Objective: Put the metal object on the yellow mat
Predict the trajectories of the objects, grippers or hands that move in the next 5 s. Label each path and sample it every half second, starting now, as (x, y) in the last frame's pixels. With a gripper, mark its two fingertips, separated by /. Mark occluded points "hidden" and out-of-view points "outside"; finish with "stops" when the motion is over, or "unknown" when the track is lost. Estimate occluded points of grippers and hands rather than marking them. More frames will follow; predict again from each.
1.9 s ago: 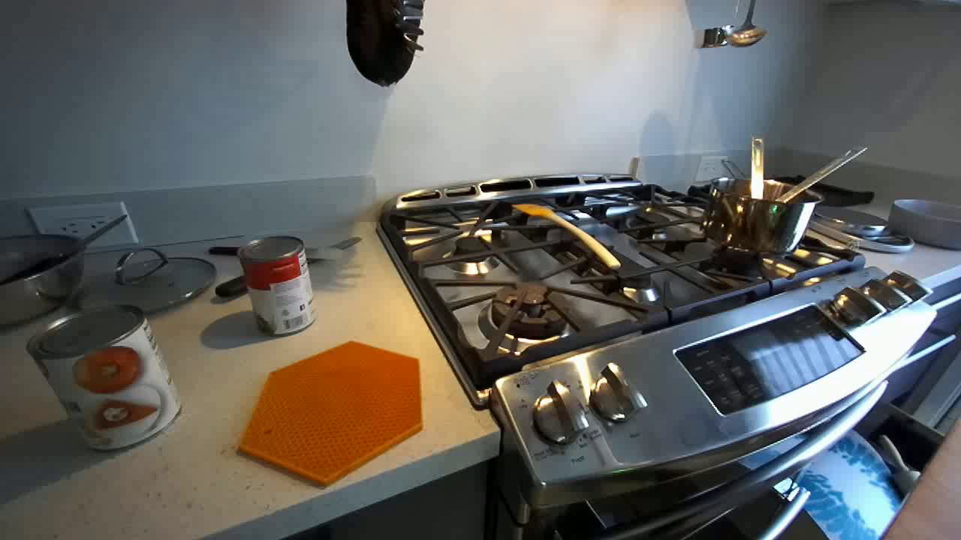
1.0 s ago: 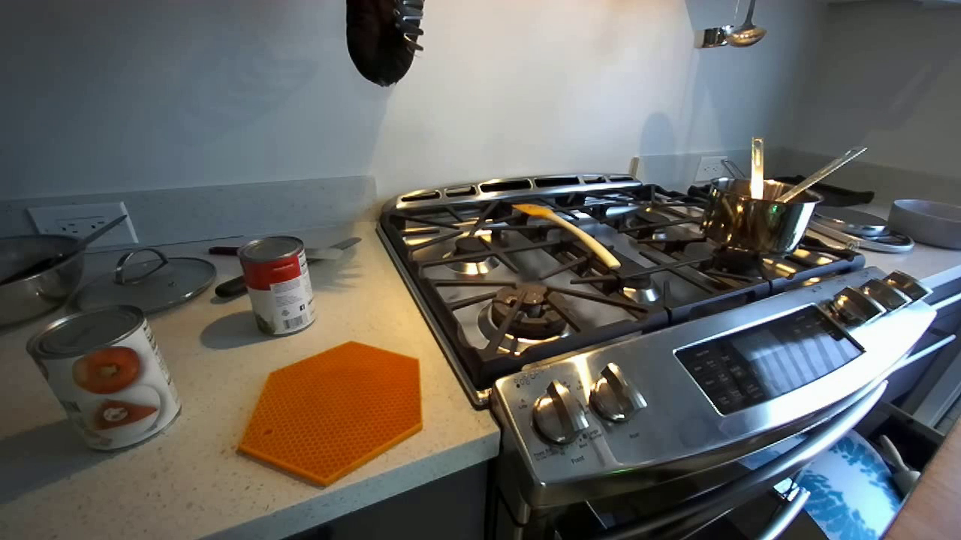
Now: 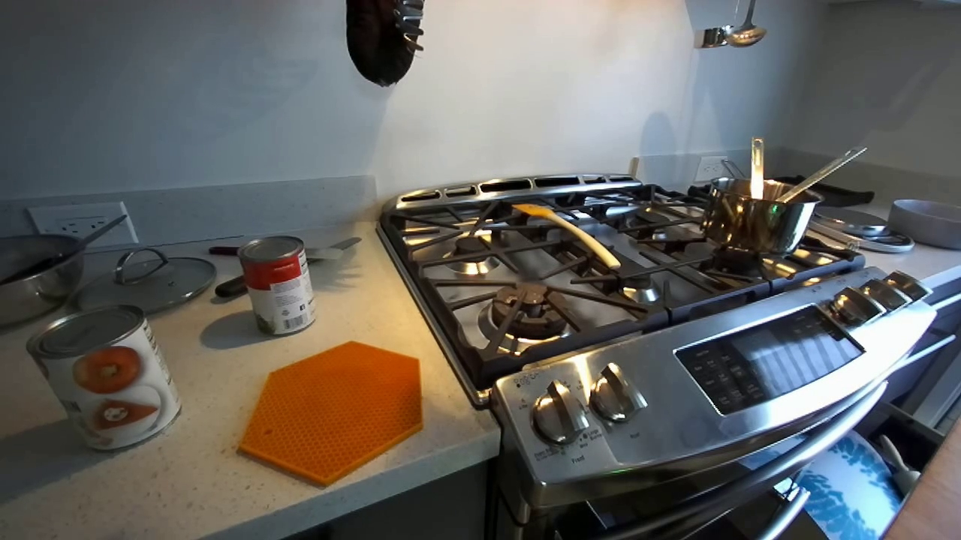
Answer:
metal spaghetti server: (410, 18) (410, 18) (410, 18) (410, 18) (412, 18) (424, 18) (434, 17) (425, 13) (416, 8) (428, 13) (435, 17)

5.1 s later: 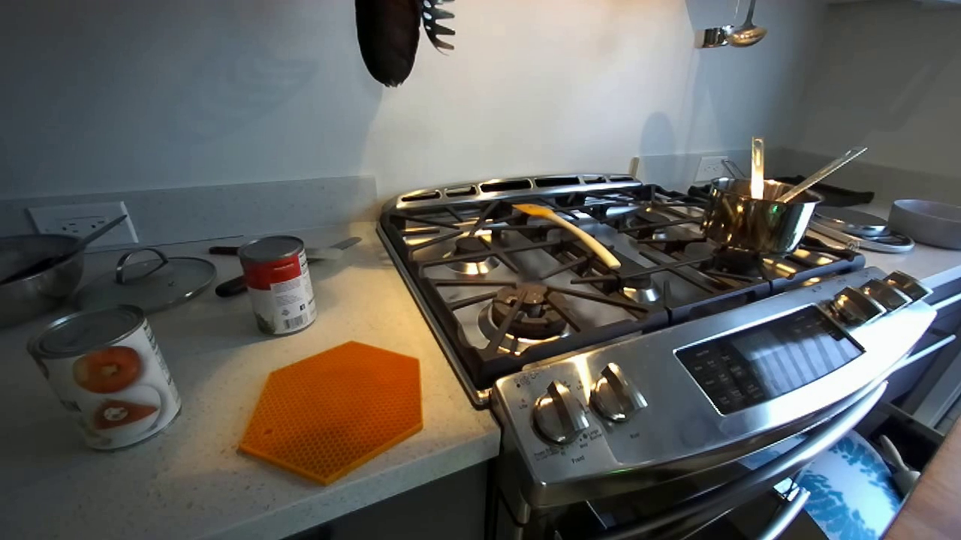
metal spaghetti server: (435, 18) (449, 16) (462, 14) (476, 12) (489, 9) (505, 10) (558, 45) (610, 81) (579, 135) (512, 183) (451, 216)
gripper: outside outside outside outside outside outside outside outside (557, 66)/(554, 68) (479, 137)/(476, 137) (432, 185)/(429, 186)

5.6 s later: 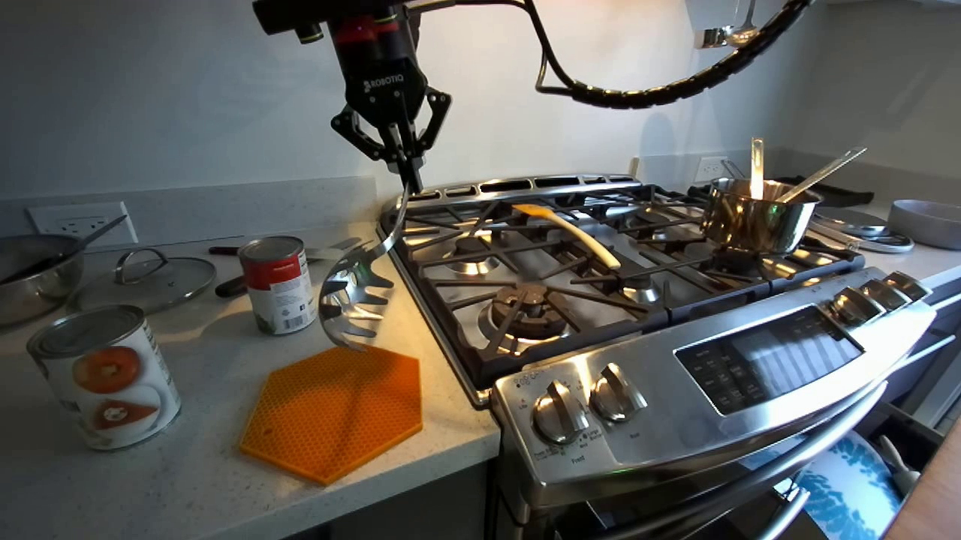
metal spaghetti server: (377, 255) (359, 313) (348, 352) (348, 363) (342, 369) (327, 369) (312, 369) (321, 368) stops
gripper: (418, 191)/(415, 192) (403, 253)/(400, 254) (388, 271)/(385, 272) (388, 285)/(386, 285) (381, 298)/(379, 299) (381, 301)/(377, 303) (386, 302)/(375, 307) (383, 291)/(368, 297) (376, 245)/(323, 256) (387, 229)/(326, 238) (434, 187)/(371, 198)

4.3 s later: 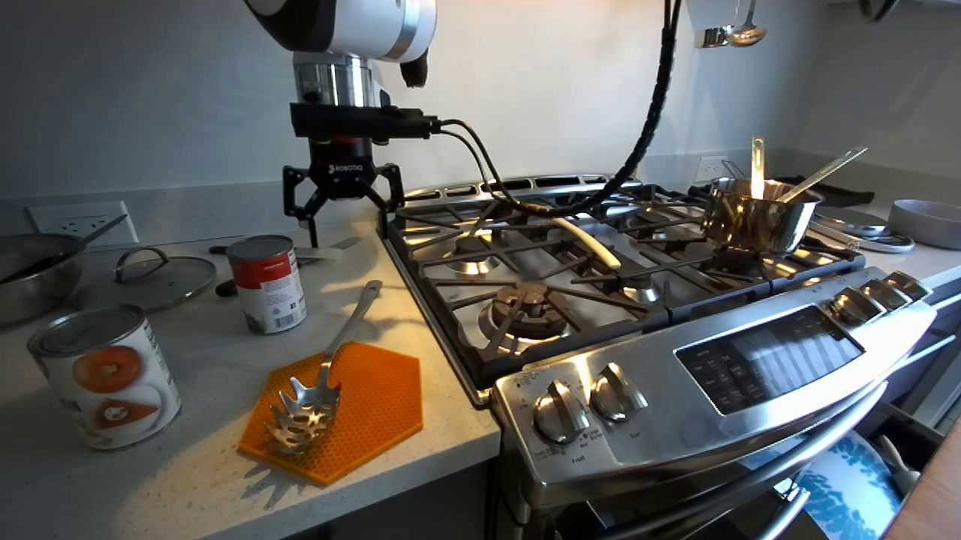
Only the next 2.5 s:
gripper: (382, 238)/(319, 246) (409, 199)/(348, 210) (489, 155)/(425, 158) (584, 117)/(521, 105) (698, 54)/(635, 27) unknown

